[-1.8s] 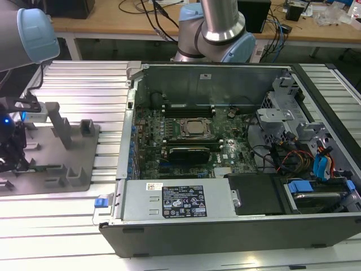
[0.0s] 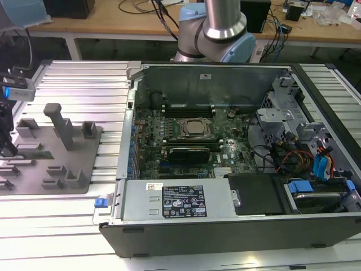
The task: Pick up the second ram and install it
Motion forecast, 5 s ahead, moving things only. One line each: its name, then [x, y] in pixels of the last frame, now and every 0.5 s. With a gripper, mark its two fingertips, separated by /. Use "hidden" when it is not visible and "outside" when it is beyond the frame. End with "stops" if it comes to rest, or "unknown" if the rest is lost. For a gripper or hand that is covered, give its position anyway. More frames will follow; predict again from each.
green RAM stick: [24, 155] [18, 148] [12, 141] [7, 132] [3, 124] [1, 112] [0, 104] [0, 98] [0, 98] [0, 98] [4, 98]
gripper: [3, 166]/[3, 166] outside outside outside outside outside outside outside outside outside outside

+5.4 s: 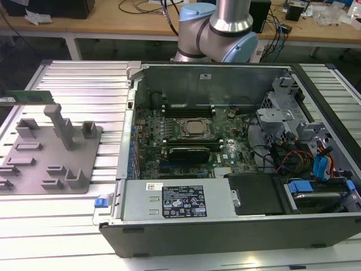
green RAM stick: [10, 98] [23, 98] [36, 98] [50, 98] [64, 98] [78, 98] [93, 98] [107, 98] [122, 98] [137, 98] [153, 98]
gripper: outside [10, 107]/[10, 107] [22, 107]/[22, 107] [36, 106]/[36, 106] [51, 106]/[51, 106] [68, 106]/[68, 106] [81, 106]/[81, 106] [93, 106]/[93, 106] [105, 106]/[105, 106] [124, 106]/[124, 106] [142, 106]/[142, 106]

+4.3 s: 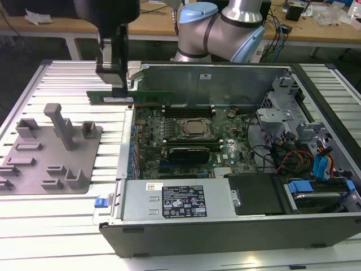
green RAM stick: [130, 98] [146, 98] [162, 98] [177, 98] [187, 101] [195, 105] [203, 109] [208, 111] stops
gripper: [113, 106]/[113, 106] [133, 106]/[133, 106] [154, 106]/[154, 106] [167, 106]/[167, 106] [180, 108]/[180, 108] [187, 113]/[187, 113] [196, 115]/[196, 115] [201, 118]/[201, 118] stops

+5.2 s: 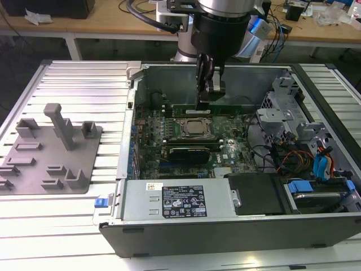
green RAM stick: [206, 111] [206, 110] [205, 110] [204, 111] [202, 112] [201, 113] [200, 114] [200, 115] stops
gripper: [198, 117]/[198, 117] [198, 116]/[198, 116] [197, 116]/[197, 116] [195, 117]/[195, 117] [194, 118]/[194, 118] [193, 120]/[193, 120] [191, 122]/[191, 122] stops

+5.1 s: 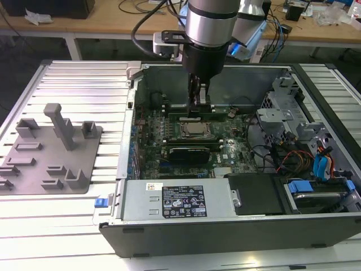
green RAM stick: [197, 117] [196, 122] [195, 126] [195, 129] [195, 131] [195, 133] [195, 135] [195, 136] stops
gripper: [189, 124]/[189, 124] [188, 129]/[188, 129] [187, 133]/[187, 133] [187, 137]/[187, 137] [186, 141]/[186, 141] [187, 141]/[187, 141] [187, 142]/[187, 142] [187, 143]/[187, 143] stops

